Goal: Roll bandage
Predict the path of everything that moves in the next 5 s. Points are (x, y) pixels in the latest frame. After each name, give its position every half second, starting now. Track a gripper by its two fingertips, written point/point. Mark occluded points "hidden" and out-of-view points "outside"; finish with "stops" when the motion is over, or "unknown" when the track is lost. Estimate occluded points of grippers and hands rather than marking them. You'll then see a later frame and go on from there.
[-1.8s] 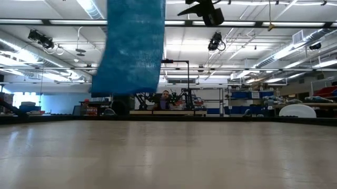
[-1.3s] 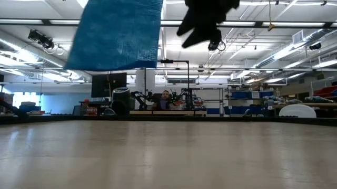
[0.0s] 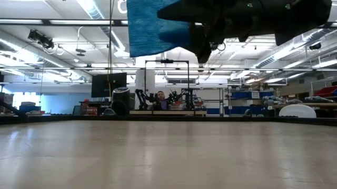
blue bandage: (158, 25) (156, 9) (144, 6) (136, 6) (138, 8) hidden (148, 2) (140, 10) (141, 13) hidden hidden
robot's right gripper: (157, 17)/(158, 36) (157, 16)/(157, 17) outside outside outside outside outside outside/(151, 2) outside/(182, 2) outside/(174, 1) outside

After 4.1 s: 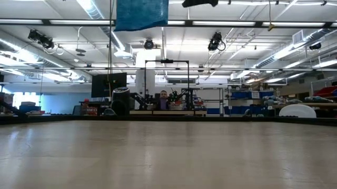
robot's right gripper: outside/(183, 4) outside/(171, 3) outside/(151, 2) outside outside outside outside outside outside outside outside

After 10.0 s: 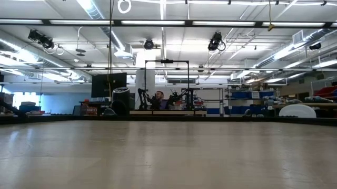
blue bandage: hidden hidden hidden (172, 5) (166, 10) (165, 25) (168, 45) (172, 35) stops
robot's left gripper: outside outside outside (153, 6)/(153, 6) outside (144, 29)/(144, 32) (151, 42)/(151, 44) (152, 33)/(152, 35) stops
robot's right gripper: outside outside outside outside outside outside outside/(183, 7) (174, 13)/(173, 26) (169, 12)/(167, 25) (167, 13)/(166, 23) (173, 17)/(171, 30)

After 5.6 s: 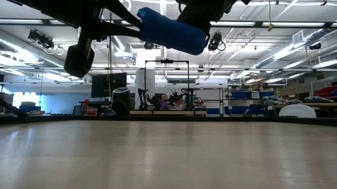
blue bandage: (173, 33) (172, 33) (172, 30) (176, 18) stops
robot's left gripper: (152, 33)/(151, 35) (151, 33)/(150, 35) (151, 27)/(150, 29) (153, 15)/(153, 18) stops
robot's right gripper: (177, 25)/(177, 31) (175, 25)/(175, 25) (175, 31)/(175, 32) (177, 28)/(177, 37) (177, 12)/(178, 27) outside/(173, 15) (181, 5)/(180, 23) (181, 18)/(181, 18) outside/(175, 8) (175, 8)/(175, 18) (172, 10)/(172, 11)

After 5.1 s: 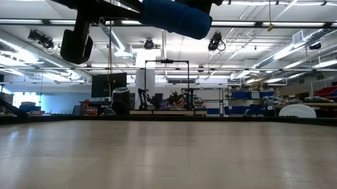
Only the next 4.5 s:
blue bandage: (176, 17) (177, 16) (176, 12) (177, 10) (176, 10) (177, 9) (176, 6) (177, 3) stops
robot's left gripper: (152, 15)/(151, 18) (153, 10)/(152, 13) (153, 6)/(152, 9) (153, 6)/(152, 9) (153, 7)/(153, 10) (156, 7)/(155, 9) (155, 5)/(155, 7) outside stops
robot's right gripper: (172, 11)/(172, 12) (177, 24)/(177, 29) (176, 13)/(176, 27) outside/(185, 1) outside (178, 14)/(175, 10) (174, 19)/(172, 20) (179, 24)/(176, 27) (184, 13)/(179, 21) outside

